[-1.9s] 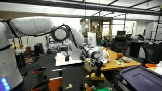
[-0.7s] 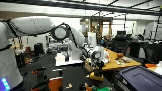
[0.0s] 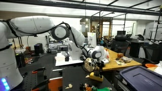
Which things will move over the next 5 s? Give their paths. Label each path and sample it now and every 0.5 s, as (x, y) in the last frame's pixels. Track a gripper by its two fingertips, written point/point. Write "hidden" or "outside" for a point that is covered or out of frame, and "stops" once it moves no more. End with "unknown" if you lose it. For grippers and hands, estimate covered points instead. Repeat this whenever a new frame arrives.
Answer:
yellow sponge with black handle: (96, 77) (96, 77) (96, 77) (96, 77) (96, 77) (99, 76) (103, 77) (108, 78) (113, 80) (116, 83) (118, 85)
gripper: (101, 78)/(101, 75) (100, 77)/(101, 73) (98, 76)/(99, 72) (96, 76)/(98, 72) (96, 76)/(97, 73) (97, 76)/(100, 73) (101, 76)/(104, 73) (105, 77)/(109, 74) (108, 78)/(114, 75) (111, 79)/(117, 77) (112, 82)/(118, 80)

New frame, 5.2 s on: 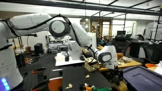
yellow sponge with black handle: (119, 86) (119, 89) (117, 90) (117, 90) (115, 90) (112, 90) (107, 90) (103, 89) (105, 88) (112, 88) (116, 90)
green plush toy: (102, 90) (102, 90) (102, 90) (102, 90) (101, 90) (99, 90) (95, 90) (91, 90) stops
orange and black plush toy: (86, 87) (86, 87) (86, 87) (86, 87) (86, 87) (86, 87) (84, 87) (82, 86) stops
gripper: (113, 83)/(120, 81) (112, 85)/(119, 83) (111, 86)/(118, 84) (111, 86)/(118, 84) (110, 87)/(117, 85) (106, 88)/(113, 87) (100, 86)/(108, 86) (95, 85)/(102, 86) (98, 84)/(105, 85) (105, 84)/(113, 83) (111, 90)/(120, 90)

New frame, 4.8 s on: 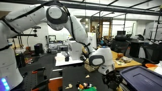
yellow sponge with black handle: (116, 90) hidden hidden hidden (105, 90) (104, 88) (108, 89) hidden hidden hidden (100, 90)
gripper: (109, 88)/(118, 87) outside outside outside (98, 84)/(105, 86) (97, 81)/(105, 84) (102, 84)/(111, 86) (105, 90)/outside outside (101, 89)/outside (97, 83)/(103, 88)

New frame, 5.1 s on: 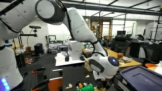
yellow sponge with black handle: (100, 90) (101, 90) hidden hidden hidden hidden hidden hidden (101, 86) (100, 81) (97, 77)
gripper: (96, 82)/(103, 88) (98, 85)/(106, 90) (101, 87)/outside outside outside outside (93, 86)/outside (95, 86)/outside (95, 80)/(103, 82) (95, 78)/(102, 77) (93, 76)/(98, 73)

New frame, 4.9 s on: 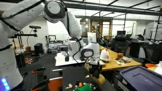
yellow sponge with black handle: (98, 78) (91, 72) (80, 72) (74, 73) (73, 72) (72, 71) (72, 71) (73, 71) stops
gripper: (94, 77)/(99, 74) (89, 72)/(92, 69) (79, 71)/(82, 68) (74, 72)/(75, 70) (73, 72)/(73, 70) (72, 70)/(73, 68) (72, 70)/(73, 68) (72, 70)/(73, 68) (77, 68)/(79, 64) (84, 67)/(85, 64) (88, 70)/(87, 67)

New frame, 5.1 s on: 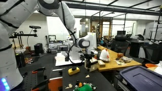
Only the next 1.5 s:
gripper: (89, 71)/(87, 67) (89, 71)/(85, 67) (84, 67)/(78, 62) (83, 66)/(77, 62)

